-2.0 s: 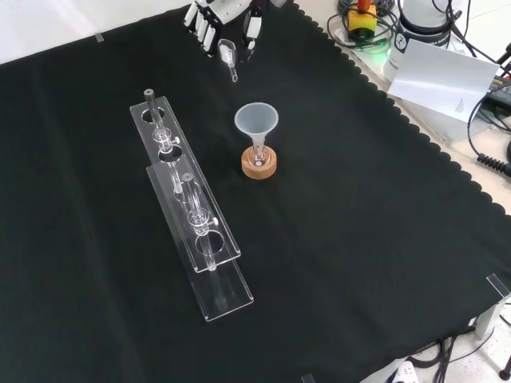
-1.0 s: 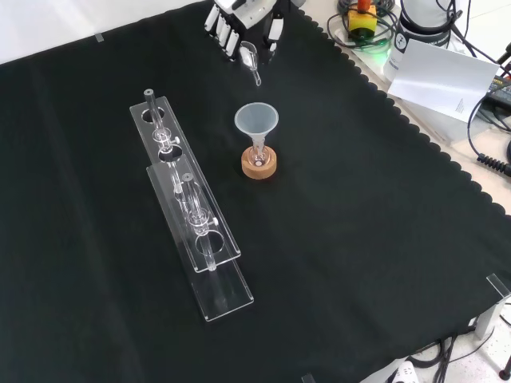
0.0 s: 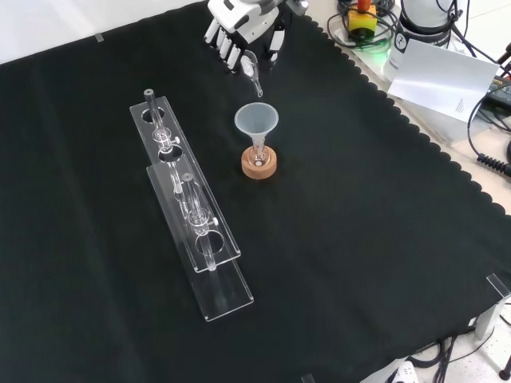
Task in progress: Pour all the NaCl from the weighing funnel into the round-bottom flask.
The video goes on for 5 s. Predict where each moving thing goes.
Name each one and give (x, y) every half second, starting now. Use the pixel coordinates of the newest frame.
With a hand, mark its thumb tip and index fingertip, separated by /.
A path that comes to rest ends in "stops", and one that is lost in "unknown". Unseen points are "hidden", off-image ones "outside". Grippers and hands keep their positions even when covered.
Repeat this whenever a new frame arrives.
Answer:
glass weighing funnel: (251, 70) (253, 74) (255, 78) (255, 81) (248, 79) (247, 78) (248, 79) (249, 80) stops
white five-fingered robot hand: (269, 70)/(234, 73) (271, 74)/(236, 77) (274, 77)/(238, 82) (274, 79)/(239, 85) (267, 75)/(232, 82) (266, 74)/(230, 81) (268, 74)/(231, 82) stops

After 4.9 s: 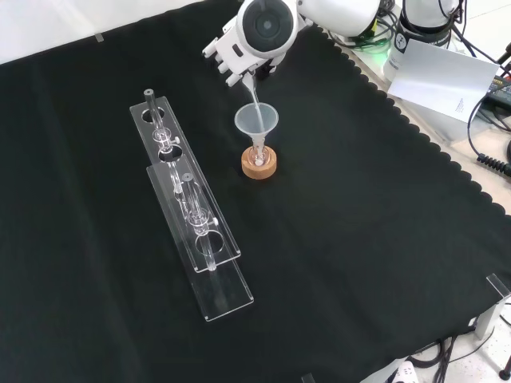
glass weighing funnel: (250, 83) (250, 83) (250, 83) (253, 84) (255, 86) (254, 85) (255, 88) stops
white five-fingered robot hand: (269, 75)/(234, 85) (269, 73)/(234, 84) (268, 72)/(234, 84) (270, 72)/(237, 85) (271, 73)/(238, 88) (269, 71)/(237, 88) (270, 73)/(238, 91) (268, 72)/(237, 92) stops

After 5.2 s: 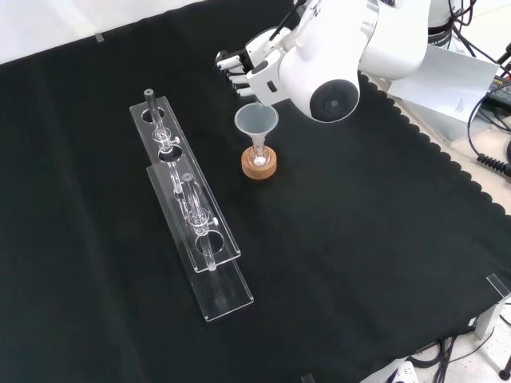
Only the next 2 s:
glass weighing funnel: (257, 91) (255, 88) (254, 86) (248, 83) (239, 80)
white five-fingered robot hand: (268, 73)/(239, 95) (267, 71)/(237, 92) (268, 71)/(237, 90) (265, 71)/(230, 85) (258, 71)/(221, 81)

